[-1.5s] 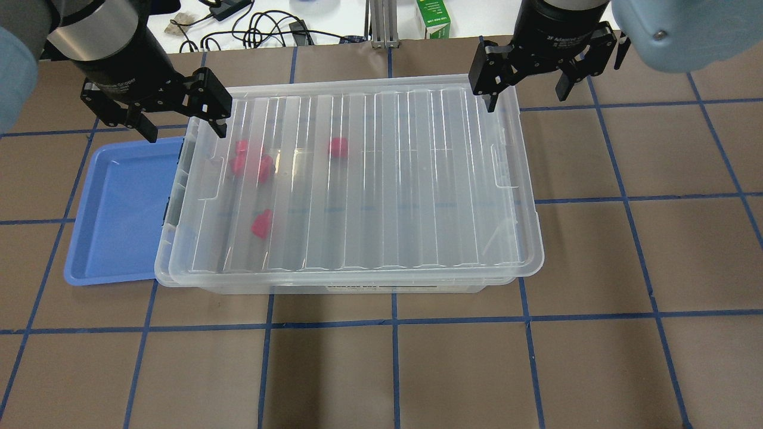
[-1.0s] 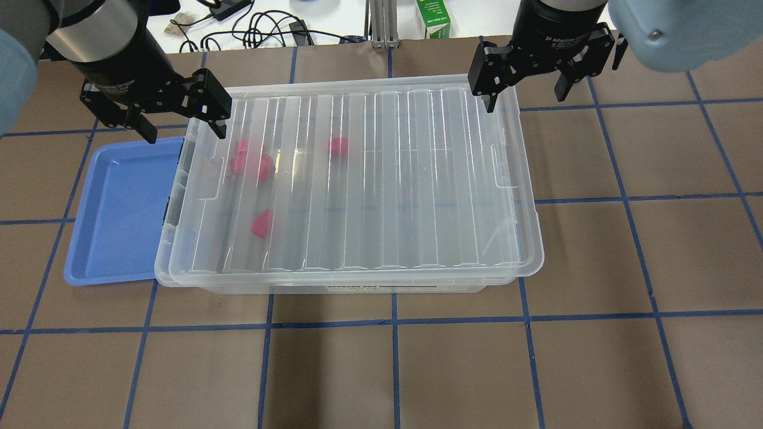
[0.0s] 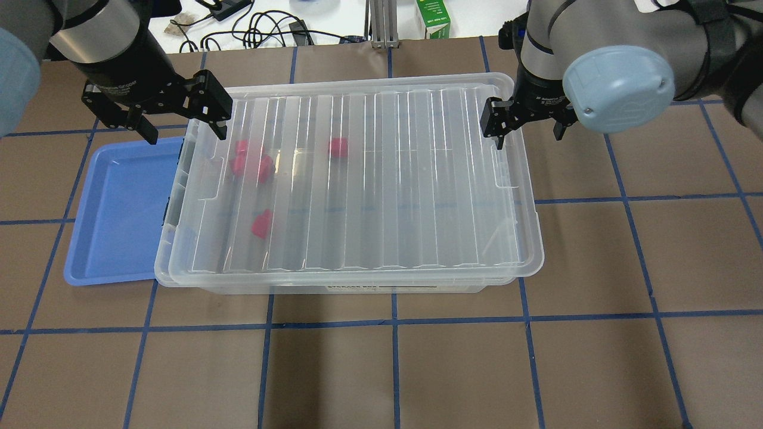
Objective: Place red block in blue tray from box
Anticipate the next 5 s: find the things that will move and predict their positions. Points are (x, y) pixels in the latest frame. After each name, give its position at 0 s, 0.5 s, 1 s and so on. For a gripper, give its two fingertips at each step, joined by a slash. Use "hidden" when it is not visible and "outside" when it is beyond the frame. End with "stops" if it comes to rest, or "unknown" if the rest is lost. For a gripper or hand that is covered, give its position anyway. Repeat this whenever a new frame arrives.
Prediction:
clear plastic lid: (354, 179) (362, 179) (369, 179) (376, 179) (419, 178) (462, 176) (468, 177) (474, 177) stops
robot's left gripper: (158, 138)/(221, 133) (158, 139)/(221, 135) (158, 139)/(221, 135) (158, 139)/(221, 134) (158, 139)/(221, 134) (158, 139)/(221, 134) (158, 139)/(221, 134) (162, 140)/(224, 135) (191, 173)/(245, 170) (216, 204)/(265, 199) (232, 218)/(277, 210)
robot's right gripper: (500, 143)/(554, 135) (524, 156)/(578, 146) (509, 154)/(561, 146) (534, 152)/(588, 141) (578, 149)/(635, 138) (624, 152)/(684, 140) (634, 148)/(695, 136) (574, 105)/(633, 99) (526, 89)/(590, 86) (524, 96)/(589, 95) (527, 96)/(592, 94)

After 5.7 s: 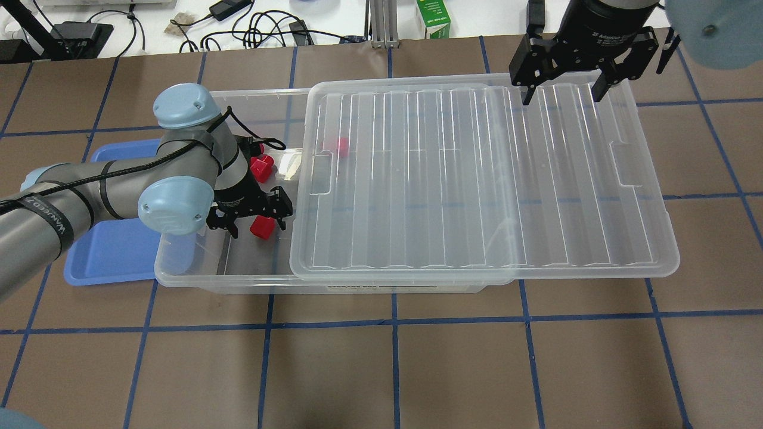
clear plastic lid: (477, 178) (477, 178) (477, 178) (477, 178) (477, 178) (477, 178) (477, 178) (477, 178) (477, 178) (455, 177) (418, 177)
red block: (262, 224) (262, 224) (261, 223) (260, 221) (253, 207) (213, 168) (156, 155) (107, 177) (114, 208) (124, 217) (129, 222)
robot's left gripper: (239, 233)/(282, 225) (242, 232)/(284, 230) (244, 236)/(284, 236) (253, 235)/(273, 235) (250, 218)/(266, 217) (212, 178)/(231, 176) (121, 161)/(140, 159) (106, 192)/(122, 190) (116, 217)/(131, 216) (120, 224)/(135, 223) (90, 201)/(132, 198)
robot's right gripper: (527, 98)/(592, 96) (527, 98)/(592, 96) (526, 99)/(591, 97) (526, 98)/(592, 96) (529, 97)/(595, 95) (572, 85)/(639, 85) (673, 108)/(737, 107) (683, 151)/(739, 146) (665, 170)/(719, 166) (629, 167)/(681, 164) (577, 159)/(627, 157)

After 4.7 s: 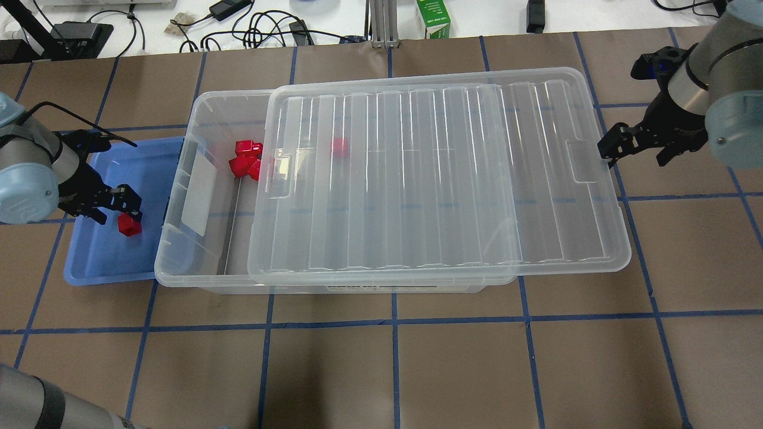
clear plastic lid: (434, 176) (407, 177) (389, 178) (371, 178) (361, 179) stops
robot's left gripper: (109, 219)/(139, 217) (84, 183)/(128, 180) (121, 145)/(176, 141) (165, 139)/(226, 136) stops
robot's right gripper: (608, 164)/(659, 161) (562, 156)/(611, 155) (535, 154)/(583, 153) (534, 140)/(583, 138) (531, 105)/(592, 104) (510, 100)/(578, 101) stops

